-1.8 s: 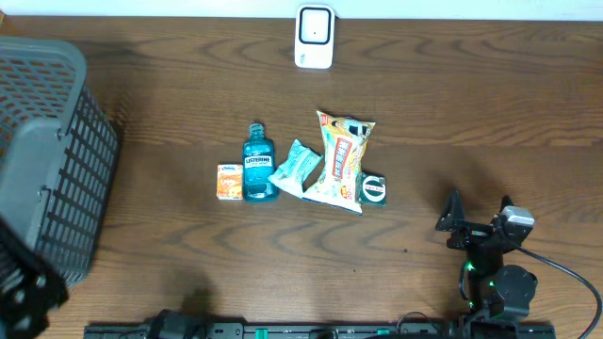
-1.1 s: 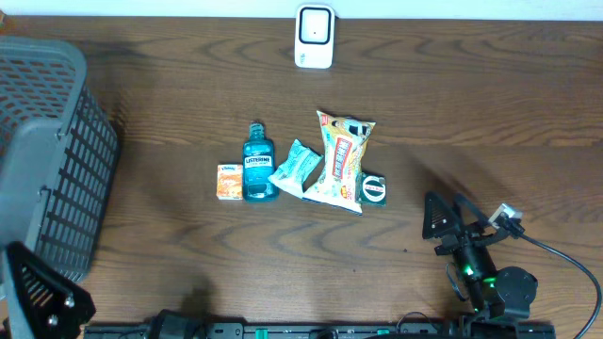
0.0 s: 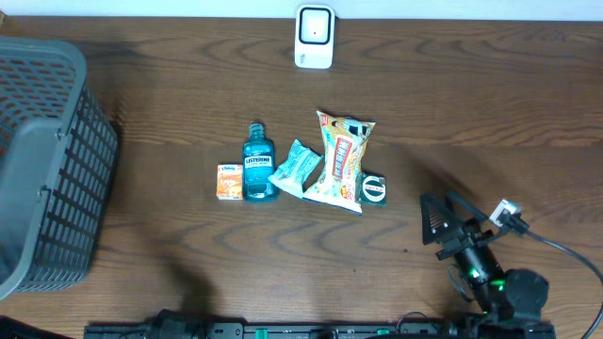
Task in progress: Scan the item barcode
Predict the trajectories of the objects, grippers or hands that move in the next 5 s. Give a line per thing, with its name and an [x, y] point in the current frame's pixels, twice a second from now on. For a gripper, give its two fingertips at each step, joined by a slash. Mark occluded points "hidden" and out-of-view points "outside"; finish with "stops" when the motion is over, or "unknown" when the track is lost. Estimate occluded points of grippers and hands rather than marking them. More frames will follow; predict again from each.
small dark green box with round white label: [372, 189] [372, 189] [372, 189] [372, 189] [372, 189] [374, 190] [376, 190] [377, 190] [379, 192] [385, 199] [382, 195]
right gripper: [423, 195]/[449, 192] [390, 183]/[388, 160] [368, 191]/[368, 164] [367, 193]/[367, 167] [363, 197]/[362, 173] [364, 201]/[362, 175] [366, 204]/[364, 176] [368, 204]/[366, 175] [371, 206]/[368, 177] [380, 215]/[371, 187] [379, 213]/[367, 184]

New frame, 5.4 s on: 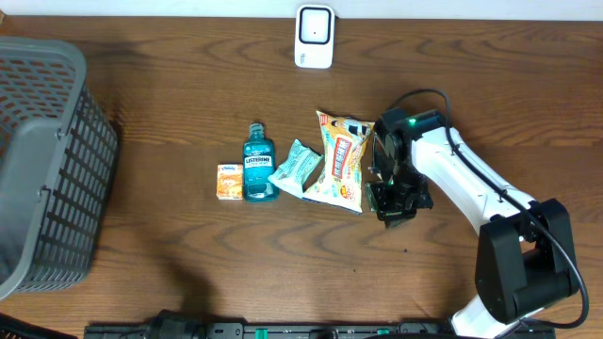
small dark green box with round white label: [382, 195] [382, 195] [382, 195] [380, 193] [379, 192] [381, 197] [385, 201] [387, 201] [387, 201] [383, 207] [380, 214]
left gripper: [0, 328]/[0, 315] [0, 328]/[0, 314] [0, 326]/[0, 313] [0, 325]/[0, 311] [0, 323]/[0, 308] [0, 322]/[1, 307] [0, 322]/[2, 306] [0, 322]/[2, 306] [0, 322]/[2, 306] [0, 322]/[2, 305] [23, 291]/[48, 275]
right gripper: [386, 223]/[370, 190] [410, 247]/[399, 209] [402, 233]/[380, 184] [396, 222]/[368, 169] [395, 217]/[366, 167] [400, 211]/[364, 173] [418, 205]/[369, 192] [426, 215]/[375, 177] [391, 227]/[383, 176] [393, 221]/[374, 191] [393, 223]/[367, 202]

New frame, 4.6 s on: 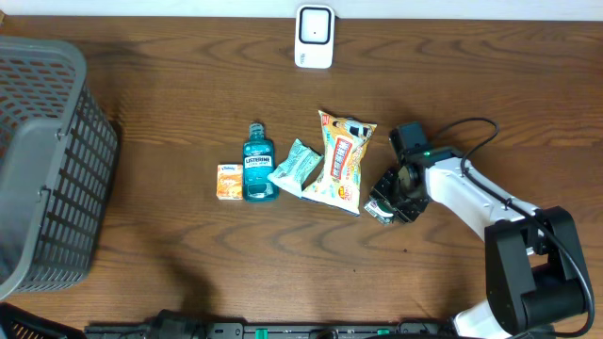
small dark green box with round white label: [382, 209] [379, 216] [376, 224] [374, 223] [369, 208] [355, 157] [342, 66] [330, 12] [317, 8] hidden hidden
left gripper: [0, 322]/[2, 305] [31, 279]/[64, 264] [62, 237]/[127, 223] [122, 197]/[187, 190] [154, 188]/[211, 186] [159, 191]/[215, 190] stops
right gripper: [394, 220]/[372, 195] [393, 224]/[366, 204] [391, 228]/[359, 213] [390, 227]/[356, 214] [382, 212]/[351, 200] [363, 166]/[342, 153] [351, 74]/[330, 71] [346, 11]/[315, 20] [347, 7]/[323, 12] [413, 3]/[392, 10] [482, 49]/[466, 48]

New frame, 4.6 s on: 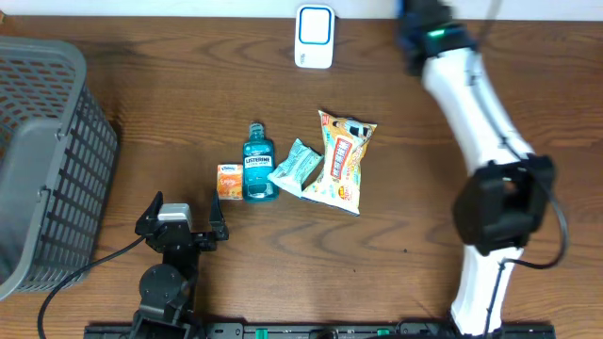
yellow and white snack bag: [340, 163] [340, 163] [340, 163] [340, 163] [340, 163] [340, 163] [344, 163] [353, 162] [326, 149] [291, 141] [276, 162]
right gripper: [422, 3]/[401, 9] [491, 56]/[476, 54] [561, 109]/[550, 99] [557, 135]/[539, 120] [445, 119]/[402, 104] [380, 134]/[329, 125] [355, 163]/[309, 162] [358, 169]/[326, 167] [327, 159]/[321, 159] [293, 156]/[287, 153] [282, 156]/[275, 153]

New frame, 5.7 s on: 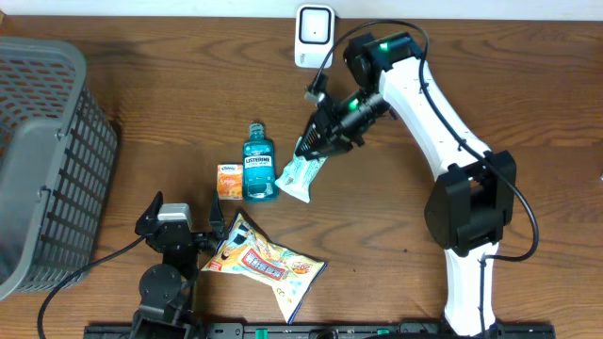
yellow and white snack bag: [267, 266] [267, 266] [267, 266] [266, 266] [271, 262] [308, 227] [310, 227] [310, 225] [315, 210] [333, 171] [348, 146]
right gripper: [306, 158]/[296, 153] [375, 175]/[342, 160] [303, 260]/[277, 246] [270, 297]/[241, 284] [282, 279]/[257, 261] [329, 218]/[307, 198] [328, 229]/[305, 207] [320, 259]/[298, 231] [326, 240]/[312, 210] [336, 197]/[328, 185] [347, 169]/[341, 165]

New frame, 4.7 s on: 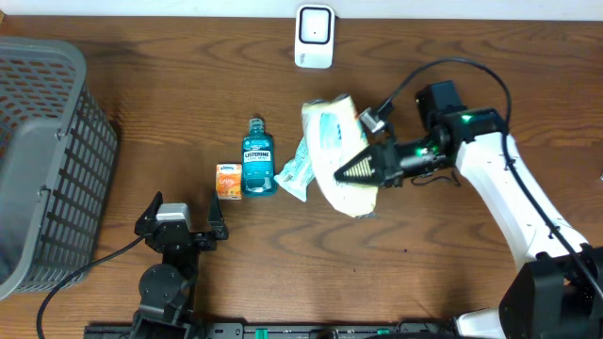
yellow and white snack bag: [340, 155] [353, 140] [367, 125] [343, 70] [320, 15] [391, 21] [486, 43] [561, 95] [595, 146] stops
right gripper: [340, 180]/[334, 175] [351, 162]/[345, 158] [362, 144]/[356, 140] [343, 81]/[335, 80] [323, 17]/[314, 20] [390, 28]/[379, 25] [479, 56]/[465, 48] [554, 102]/[535, 89] [558, 129]/[523, 101] [452, 130]/[402, 95] [353, 157]/[304, 139]

